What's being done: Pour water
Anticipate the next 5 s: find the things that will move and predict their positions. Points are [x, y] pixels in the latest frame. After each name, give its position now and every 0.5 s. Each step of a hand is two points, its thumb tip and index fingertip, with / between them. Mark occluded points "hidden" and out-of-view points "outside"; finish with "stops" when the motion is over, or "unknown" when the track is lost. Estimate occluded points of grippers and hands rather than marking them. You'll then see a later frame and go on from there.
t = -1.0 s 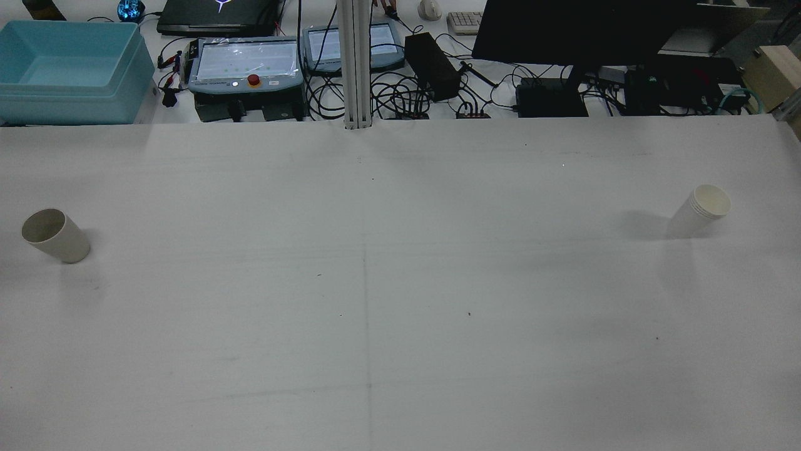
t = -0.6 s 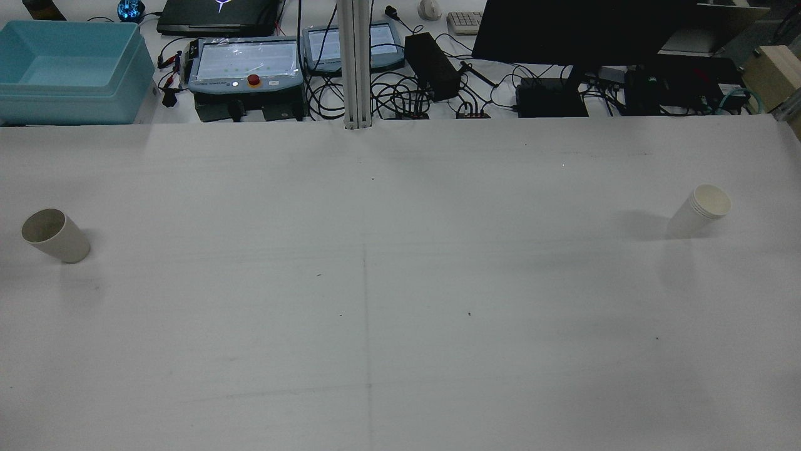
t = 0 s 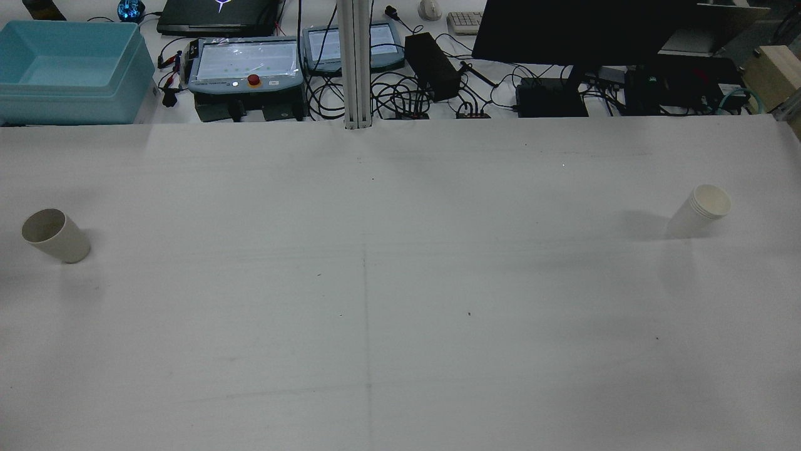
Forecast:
white paper cup: [56, 236] [56, 236] [56, 236] [60, 234] [56, 238] [69, 227] [80, 218] [79, 217] [76, 217] [84, 209] [90, 203]
left robot hand: outside [18, 281]/[30, 179] [49, 273]/[60, 174] [72, 278]/[94, 200] [64, 283]/[84, 224] [84, 258]/[94, 214] [101, 236]/[104, 203] [100, 233]/[103, 202] [97, 233]/[100, 202] [107, 226]/[109, 194] [113, 220]/[115, 188]
right robot hand: outside outside outside outside outside outside [762, 222]/[742, 165] [720, 226]/[705, 166] [702, 241]/[685, 180] [694, 227]/[684, 184] [688, 217]/[683, 187]

